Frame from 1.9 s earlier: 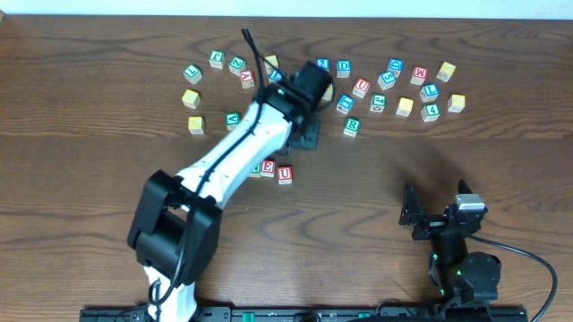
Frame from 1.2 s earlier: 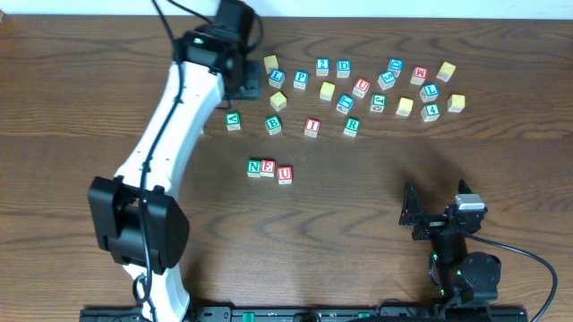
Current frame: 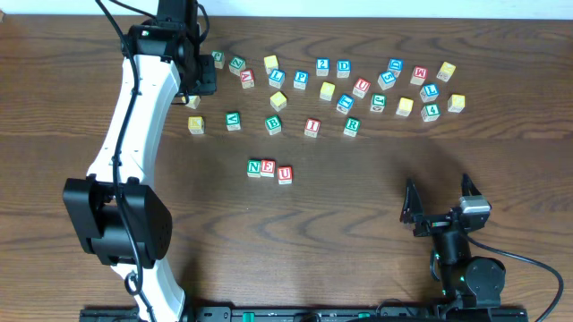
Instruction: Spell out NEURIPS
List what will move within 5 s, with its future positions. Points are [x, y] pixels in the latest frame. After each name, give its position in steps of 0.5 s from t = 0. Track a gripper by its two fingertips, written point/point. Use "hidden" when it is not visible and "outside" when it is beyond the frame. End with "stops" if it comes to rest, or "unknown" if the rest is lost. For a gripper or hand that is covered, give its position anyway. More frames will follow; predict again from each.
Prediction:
green R block: [352, 127] [352, 127] [352, 127] [352, 127] [352, 127] [352, 127] [352, 127] [353, 128] [353, 130] [331, 147] [313, 160]
robot's right gripper: [411, 179]/[460, 174] [406, 174]/[454, 169] [393, 126]/[439, 119] [380, 83]/[423, 83] [340, 108]/[364, 108] [346, 116]/[371, 123] [346, 117]/[366, 124] [349, 125]/[364, 130] [351, 126]/[359, 129] [333, 146]/[341, 147] [303, 163]/[312, 163]

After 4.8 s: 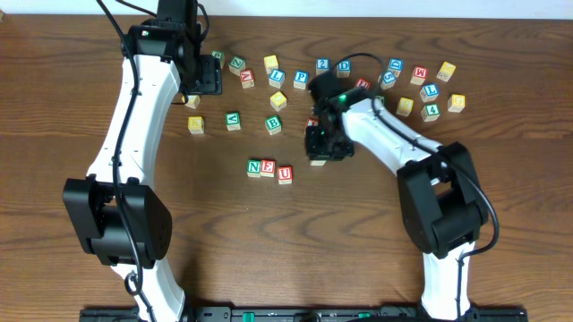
green R block: [318, 157] [307, 165] [303, 169] [304, 169] [304, 169] [304, 169] [304, 169] hidden hidden hidden hidden
robot's left gripper: [183, 81]/[216, 82] [183, 81]/[216, 82] [183, 81]/[216, 82] [183, 81]/[216, 82] [183, 81]/[216, 82] [165, 75]/[199, 74] [157, 76]/[190, 73] stops
robot's right gripper: [312, 158]/[320, 158] [297, 168]/[306, 167] [295, 171]/[310, 170] [296, 174]/[314, 173] [294, 163]/[310, 162] [287, 169]/[291, 168] [281, 180]/[281, 180] [284, 191]/[284, 191] [283, 188]/[283, 188] [281, 184]/[281, 184] [282, 183]/[282, 183]

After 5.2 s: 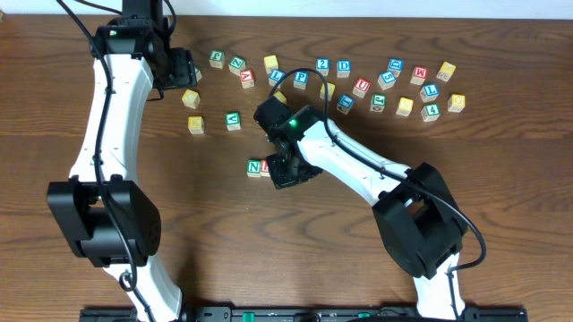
green R block: hidden hidden hidden hidden [304, 169] [302, 169] [299, 169] [295, 169] [291, 169] stops
robot's right gripper: [288, 182]/[288, 182] [292, 186]/[292, 186] [293, 180]/[293, 180] [292, 178]/[292, 178] [316, 168]/[316, 168] [314, 169]/[314, 169] [310, 168]/[310, 168] [303, 169]/[303, 169] [298, 167]/[298, 167] [307, 160]/[307, 160] [326, 120]/[334, 120]

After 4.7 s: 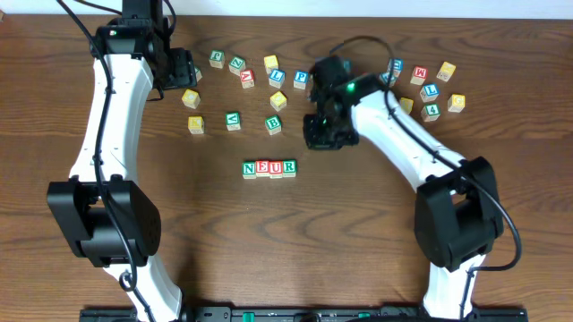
robot's right gripper: [311, 147]/[314, 147] [336, 110]/[350, 111] [349, 98]/[367, 100] [348, 90]/[370, 93] [344, 89]/[364, 90] [343, 75]/[364, 76] [344, 78]/[366, 79] [345, 77]/[369, 79] [343, 68]/[368, 71] [342, 66]/[369, 67] [335, 66]/[376, 68]

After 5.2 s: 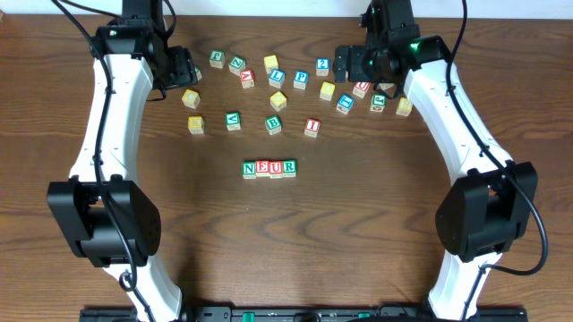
robot's right gripper: [335, 66]/[376, 68] [337, 70]/[376, 71] [371, 72]/[408, 79] [377, 72]/[415, 79] [378, 72]/[415, 78] [358, 58]/[392, 63] [337, 45]/[371, 47] [314, 86]/[342, 87] [303, 118]/[325, 118] [307, 124]/[323, 124] [311, 132]/[320, 132]

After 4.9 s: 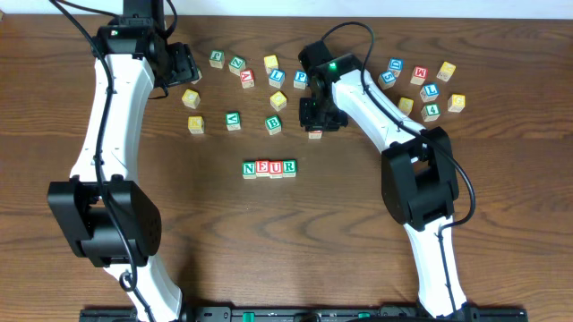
red I block: [315, 130] [319, 151] [311, 160] [307, 164] stops
robot's right gripper: [309, 129]/[320, 129] [312, 152]/[323, 151] [302, 162]/[313, 161] [302, 168]/[312, 167] [306, 165]/[316, 164] [331, 93]/[347, 95] [338, 69]/[367, 73] [329, 55]/[358, 57] [299, 56]/[325, 56] [293, 72]/[316, 73] [293, 78]/[315, 79]

